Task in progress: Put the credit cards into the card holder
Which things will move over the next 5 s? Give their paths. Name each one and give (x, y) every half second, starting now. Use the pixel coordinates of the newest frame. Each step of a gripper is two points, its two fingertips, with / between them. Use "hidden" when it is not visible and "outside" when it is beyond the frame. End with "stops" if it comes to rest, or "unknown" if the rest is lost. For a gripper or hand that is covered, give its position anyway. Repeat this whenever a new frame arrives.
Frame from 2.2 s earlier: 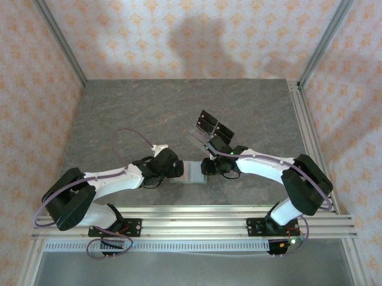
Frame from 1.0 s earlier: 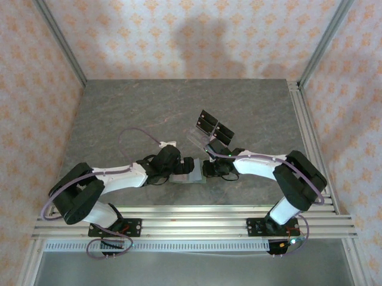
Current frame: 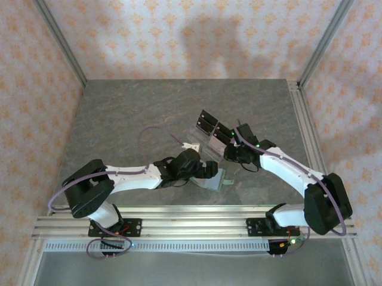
green card holder wallet: (208, 178) (221, 184) (221, 184) (219, 185) (217, 184) (212, 181) stops
robot's left gripper: (197, 165)/(215, 166) (223, 176)/(242, 180) (221, 171)/(240, 175) (216, 174)/(235, 177) (210, 173)/(229, 177) (210, 173)/(229, 177) (212, 180)/(231, 184) (215, 180)/(233, 184) (214, 179)/(233, 183) (184, 161)/(206, 165) (182, 172)/(202, 179)
robot's right gripper: (227, 154)/(231, 155) (234, 160)/(241, 162) (234, 172)/(242, 175) (232, 182)/(235, 184) (226, 179)/(226, 179) (221, 162)/(227, 166) (225, 158)/(228, 160) (217, 165)/(218, 166) (215, 171)/(216, 172) stops

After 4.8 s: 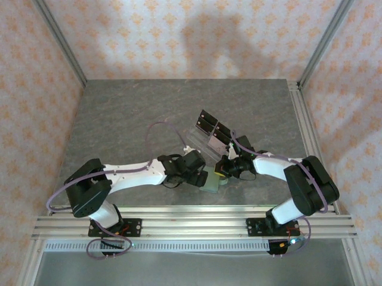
robot's left gripper: (182, 169)/(202, 176) (183, 175)/(202, 183) stops
robot's right gripper: (215, 171)/(216, 172) (215, 171)/(216, 172) (218, 164)/(223, 167) (228, 174)/(233, 176) (227, 178)/(231, 180) (228, 178)/(229, 179) (227, 180)/(229, 180) (226, 180)/(229, 181) (227, 180)/(230, 181) (228, 182)/(228, 182) (221, 178)/(221, 178)

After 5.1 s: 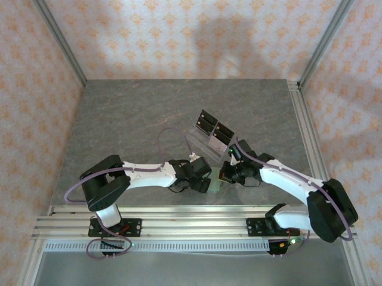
robot's right gripper: (220, 178)/(220, 178) (217, 176)/(217, 176) (216, 177)/(216, 177) (213, 176)/(213, 176) (215, 173)/(215, 173) (215, 173)/(215, 173) (213, 175)/(213, 175) (212, 176)/(212, 176) (212, 176)/(212, 176) (212, 177)/(212, 177) (206, 163)/(213, 165)

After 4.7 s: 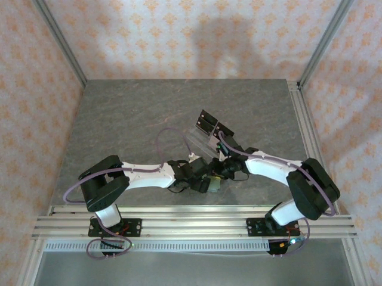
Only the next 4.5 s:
green card holder wallet: (211, 179) (211, 178) (211, 178) (211, 178) (203, 175) (199, 173) stops
robot's left gripper: (185, 176)/(204, 184) (184, 168)/(205, 174) (162, 156)/(184, 156) (153, 158)/(174, 157) (153, 158)/(174, 157) (129, 142)/(152, 138) (100, 132)/(123, 126) (109, 137)/(130, 134) (112, 136)/(133, 133) (114, 134)/(135, 131)
robot's right gripper: (209, 174)/(213, 175) (207, 160)/(216, 162) (215, 179)/(226, 181) (209, 180)/(220, 182) (199, 173)/(210, 175) (218, 141)/(234, 146) (266, 119)/(287, 130) (266, 137)/(286, 145) (260, 134)/(280, 140) (264, 129)/(284, 136)

